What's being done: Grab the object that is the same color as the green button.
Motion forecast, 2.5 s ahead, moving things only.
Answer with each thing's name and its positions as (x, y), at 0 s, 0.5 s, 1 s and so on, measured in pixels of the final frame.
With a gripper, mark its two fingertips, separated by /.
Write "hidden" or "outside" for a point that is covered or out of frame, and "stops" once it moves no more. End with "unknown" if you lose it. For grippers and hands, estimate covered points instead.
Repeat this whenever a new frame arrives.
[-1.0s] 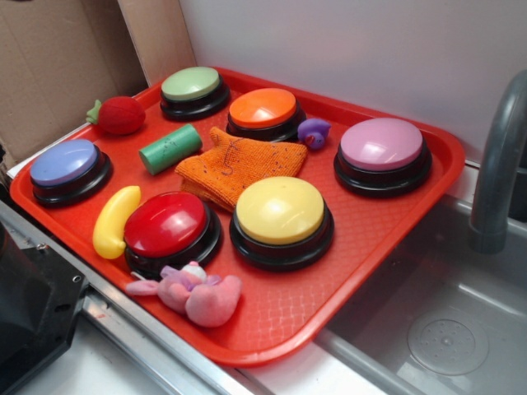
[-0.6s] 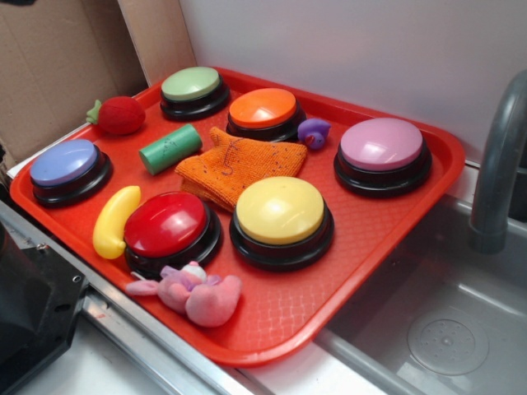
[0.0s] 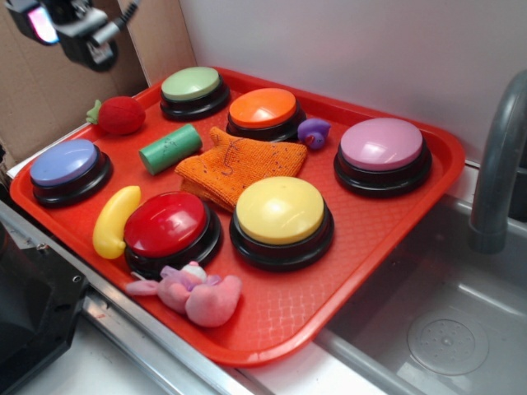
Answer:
green cylinder: (170, 149) (170, 149) (170, 149) (168, 151) (158, 118) (147, 51)
robot's right gripper: (51, 30)/(94, 48) (132, 92)/(171, 110) (159, 129)/(196, 146) (157, 140)/(186, 153) (148, 128)/(176, 138) (148, 24)/(179, 27)

